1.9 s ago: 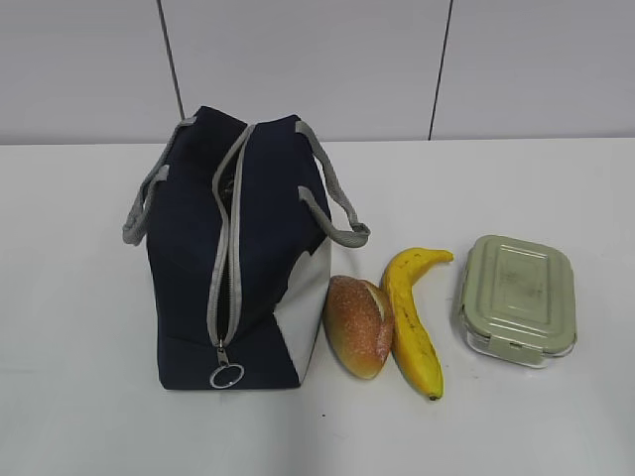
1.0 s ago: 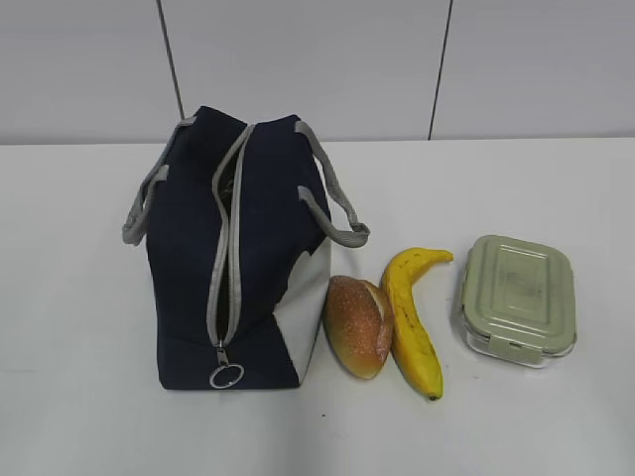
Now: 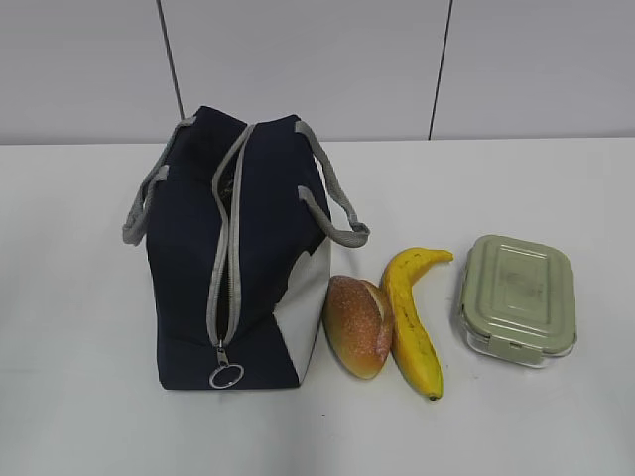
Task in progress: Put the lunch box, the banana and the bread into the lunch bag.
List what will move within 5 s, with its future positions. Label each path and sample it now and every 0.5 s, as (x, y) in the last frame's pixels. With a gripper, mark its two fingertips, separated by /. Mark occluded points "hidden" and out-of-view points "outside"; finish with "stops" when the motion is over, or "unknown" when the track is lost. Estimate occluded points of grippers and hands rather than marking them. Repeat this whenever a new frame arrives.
robot's left gripper: outside outside (24, 130)/(54, 118) (118, 130)/(156, 117) (153, 158)/(191, 142) (168, 175)/(205, 163) (182, 171)/(182, 170) (178, 181)/(178, 181) stops
robot's right gripper: outside outside outside outside outside outside outside outside outside outside (580, 296)/(632, 301)

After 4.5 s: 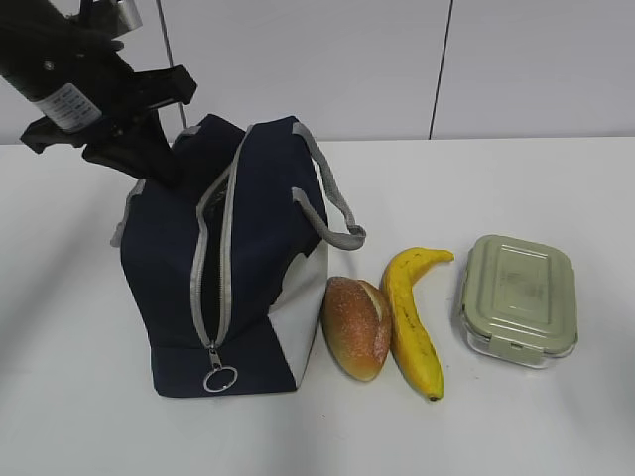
lunch box with green lid: (517, 300) (517, 300) (517, 300) (517, 300) (517, 300) (517, 300) (517, 300) (517, 300) (517, 300) (509, 272) (490, 229)
robot's right gripper: outside (582, 298)/(633, 302) (590, 259)/(633, 276) (576, 252)/(607, 278) (572, 256)/(601, 281) (569, 254)/(606, 284) (557, 279)/(595, 311) (539, 287)/(569, 318) (529, 289)/(554, 321) (531, 291)/(547, 312) (527, 233)/(537, 259)

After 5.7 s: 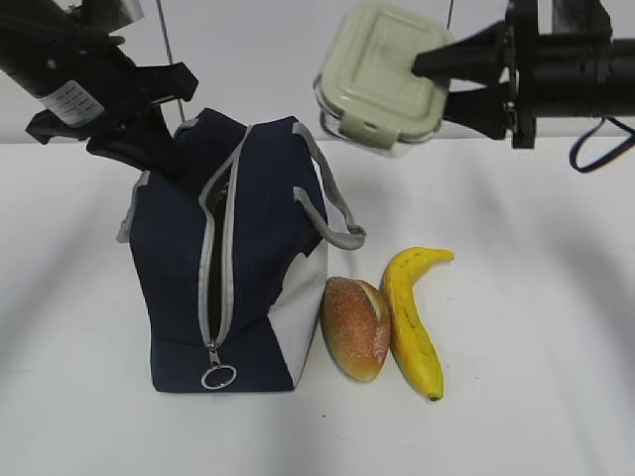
lunch box with green lid: (383, 78) (291, 94) (275, 149) (284, 202) (251, 217) (242, 244) (241, 256) (240, 261) stops
robot's right gripper: (405, 70)/(414, 102) (318, 61)/(337, 96) (302, 137)/(324, 165) (299, 183)/(326, 206) (253, 200)/(280, 222) (253, 233)/(278, 254) (244, 233)/(280, 263) (251, 217)/(291, 240) (310, 201)/(356, 215) (383, 265)/(433, 270) (410, 341)/(457, 334)

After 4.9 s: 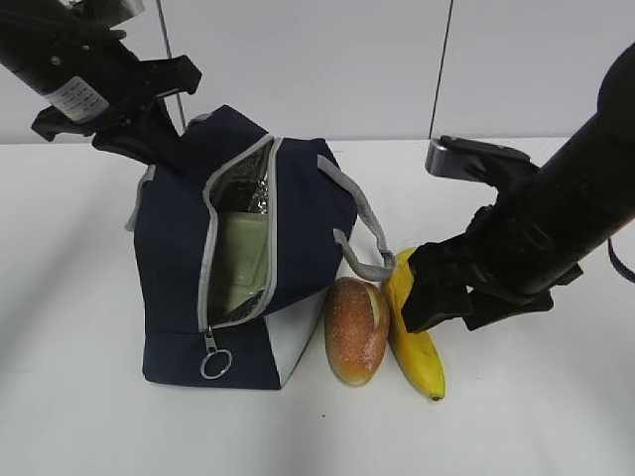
yellow banana: (413, 320) (413, 320) (413, 320) (427, 308) (436, 263) (344, 188) (274, 201) (250, 220) (245, 232) (240, 244) (236, 255)
robot's right gripper: (411, 325)/(458, 319) (407, 366)/(452, 357) (394, 355)/(437, 346) (402, 352)/(428, 347) (454, 296)/(483, 288) (347, 213)/(371, 211) (276, 225)/(297, 228) (237, 285)/(260, 287) (214, 243)/(240, 252) (222, 220)/(253, 230) (219, 208)/(272, 223)

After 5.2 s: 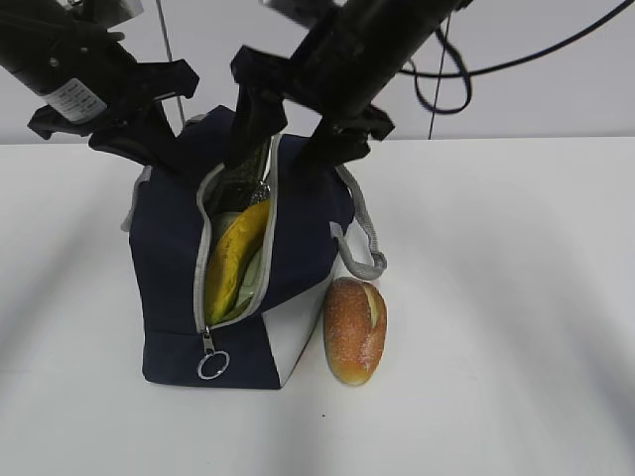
bread roll: (356, 330) (356, 330) (356, 330) (356, 330) (369, 336) (382, 338) (339, 224) (253, 189) (227, 208) (237, 234) (246, 242)
robot's left gripper: (182, 167)/(182, 167) (182, 168)/(182, 168) (182, 168)/(182, 168) (179, 171)/(179, 171) (174, 172)/(175, 172) (174, 171)/(174, 171) (174, 171)/(174, 171) (174, 171)/(174, 171) (174, 170)/(174, 170) (160, 141)/(172, 139) (138, 62)/(167, 56)
robot's right gripper: (230, 166)/(285, 180) (318, 152)/(377, 154) (378, 326)/(435, 317) (341, 340)/(401, 336) (329, 322)/(374, 322) (369, 338)/(404, 330) (367, 223)/(405, 217) (231, 174)/(267, 184) (203, 193)/(254, 206) (211, 190)/(261, 196) (237, 122)/(287, 124)

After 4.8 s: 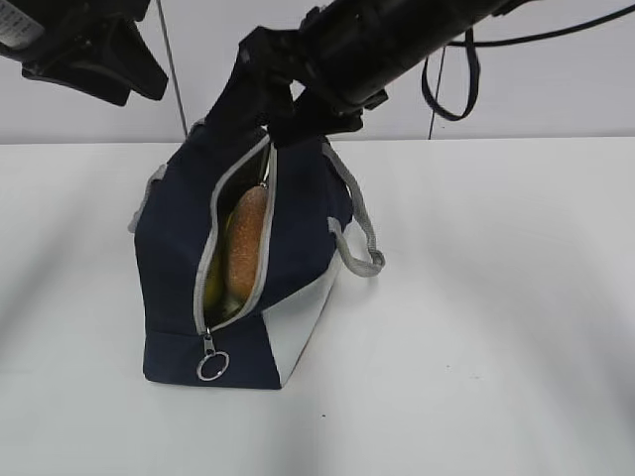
navy lunch bag: (236, 250) (236, 250) (236, 250) (236, 250) (236, 250) (236, 250) (236, 248) (239, 246) (268, 242) (302, 237) (324, 234)
yellow banana: (230, 261) (230, 261) (230, 261) (230, 261) (230, 261) (230, 261) (230, 261) hidden hidden hidden (329, 227)
robot's left gripper: (133, 94)/(163, 89) (131, 69)/(159, 64) (95, 161)/(120, 166) (129, 149)/(157, 143) (152, 146)/(181, 137) (179, 149)/(211, 140) (185, 165)/(216, 157) (212, 158)/(212, 158) (277, 129)/(278, 129) (314, 130)/(314, 130) (260, 143)/(301, 130)
robot's right gripper: (218, 133)/(267, 138) (284, 193)/(329, 178) (316, 382)/(342, 331) (295, 237)/(340, 221) (285, 152)/(336, 163) (328, 158)/(372, 180) (296, 195)/(332, 217) (310, 199)/(310, 200) (354, 159)/(355, 159) (386, 153)/(387, 153) (365, 148)/(407, 153)

